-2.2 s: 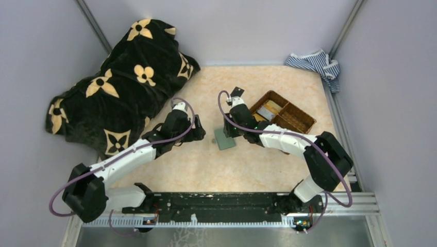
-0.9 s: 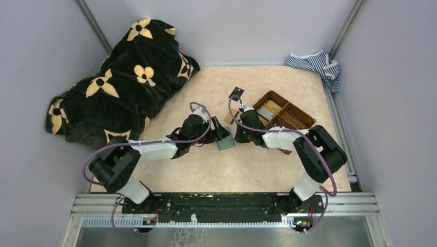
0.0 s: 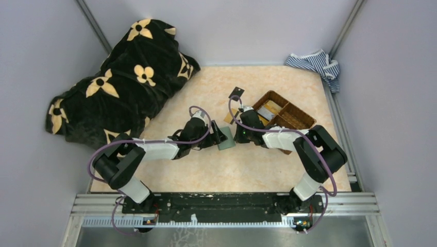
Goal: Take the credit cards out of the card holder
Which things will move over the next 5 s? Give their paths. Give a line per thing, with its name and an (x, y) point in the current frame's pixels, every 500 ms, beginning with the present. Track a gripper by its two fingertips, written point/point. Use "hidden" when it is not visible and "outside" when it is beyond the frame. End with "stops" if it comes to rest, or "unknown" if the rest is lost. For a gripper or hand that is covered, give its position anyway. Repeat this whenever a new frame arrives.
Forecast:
green card holder: (225, 139) (226, 139) (225, 138) (225, 138) (233, 139) (236, 139) stops
robot's left gripper: (214, 141)/(226, 138) (217, 140)/(229, 136) (224, 133)/(235, 129) (230, 133)/(241, 129) (243, 133)/(253, 129) (257, 133)/(265, 131) (242, 131)/(252, 129) (220, 139)/(230, 132) (228, 135)/(238, 129) (235, 132)/(244, 127) (235, 133)/(245, 127)
robot's right gripper: (235, 139)/(235, 139) (235, 139)/(235, 139) (234, 139)/(234, 139) (236, 139)/(236, 139) (249, 142)/(249, 142) (261, 143)/(261, 143) (250, 141)/(250, 141) (245, 141)/(245, 141) (244, 140)/(244, 140) (252, 144)/(252, 144) (248, 141)/(248, 141)

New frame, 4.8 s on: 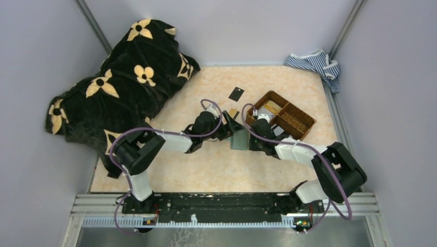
green card holder: (240, 139) (235, 134) (223, 133) (216, 136) (219, 138) (221, 139) (221, 139) (221, 138) (221, 139) (221, 139) (224, 140)
robot's left gripper: (235, 133)/(244, 127) (234, 131)/(243, 125) (227, 130)/(238, 125) (221, 133)/(232, 129) (232, 135)/(241, 132) (239, 135)/(248, 132) (224, 121)/(234, 119) (203, 127)/(217, 123) (210, 129)/(224, 126) (217, 133)/(230, 131) (227, 132)/(240, 131)
robot's right gripper: (250, 145)/(250, 145) (244, 137)/(244, 137) (230, 133)/(230, 133) (222, 139)/(222, 139) (233, 143)/(233, 143) (247, 139)/(247, 139) (236, 138)/(236, 138) (235, 139)/(235, 139) (237, 138)/(237, 138) (237, 138)/(237, 138) (242, 135)/(242, 135)

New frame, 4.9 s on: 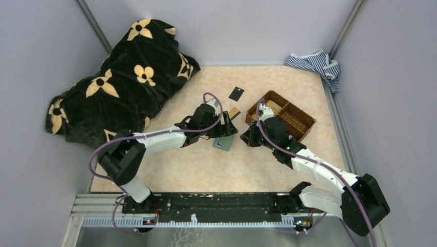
green card holder: (224, 140) (225, 140) (229, 142) stops
robot's left gripper: (224, 133)/(237, 131) (234, 133)/(247, 132) (239, 138)/(252, 137) (239, 141)/(252, 139) (238, 142)/(251, 139) (231, 133)/(246, 131) (218, 137)/(233, 136) (216, 132)/(232, 132) (208, 139)/(223, 139) (210, 137)/(225, 137) (211, 136)/(226, 136)
robot's right gripper: (241, 136)/(241, 136) (245, 138)/(245, 138) (249, 141)/(249, 141) (246, 144)/(246, 144) (242, 147)/(242, 147) (237, 145)/(237, 145) (236, 144)/(236, 144) (235, 144)/(235, 144) (234, 144)/(234, 144) (231, 142)/(234, 143) (229, 140)/(231, 141)

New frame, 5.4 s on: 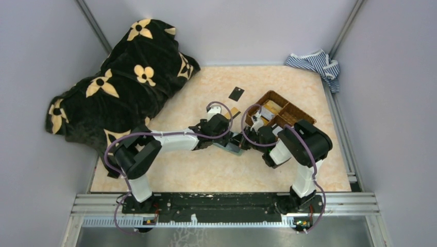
robot's left gripper: (212, 135)/(227, 136) (210, 136)/(225, 136) (206, 134)/(221, 134) (197, 134)/(212, 134) (198, 134)/(213, 135) (203, 135)/(218, 135) (205, 140)/(220, 140) (208, 149)/(224, 150) (212, 151)/(227, 154) (200, 145)/(216, 146) (207, 143)/(221, 144)
robot's right gripper: (228, 140)/(228, 140) (228, 140)/(228, 140) (230, 145)/(230, 145) (230, 146)/(230, 146) (227, 143)/(231, 144) (225, 141)/(231, 143) (228, 142)/(233, 144) (235, 139)/(237, 139) (234, 138)/(235, 139) (234, 144)/(235, 144) (234, 145)/(235, 146)

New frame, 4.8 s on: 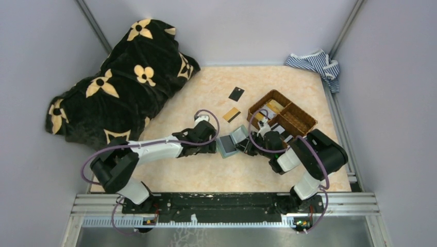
robot's left gripper: (200, 147)/(214, 147) (218, 137)/(228, 139) (225, 145)/(232, 146) (225, 150)/(233, 150) (226, 148)/(235, 148) (220, 149)/(230, 148) (223, 142)/(232, 142) (225, 143)/(234, 142) stops

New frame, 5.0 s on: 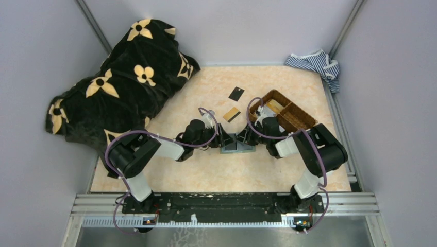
robot's left gripper: (227, 140)/(234, 140) (226, 140)/(234, 139) (226, 139)/(233, 139) (226, 139)/(233, 139) (225, 139)/(233, 138) (217, 139)/(227, 138) (224, 123)/(240, 124) (222, 131)/(237, 133) (230, 133)/(246, 139) (227, 135)/(243, 143) (228, 136)/(241, 143)
robot's right gripper: (234, 138)/(237, 139) (232, 138)/(234, 139) (230, 141)/(232, 142) (230, 142)/(232, 143) (231, 141)/(231, 141) (232, 141)/(232, 141) (236, 142)/(237, 142) (242, 141)/(245, 141) (247, 144)/(250, 144) stops

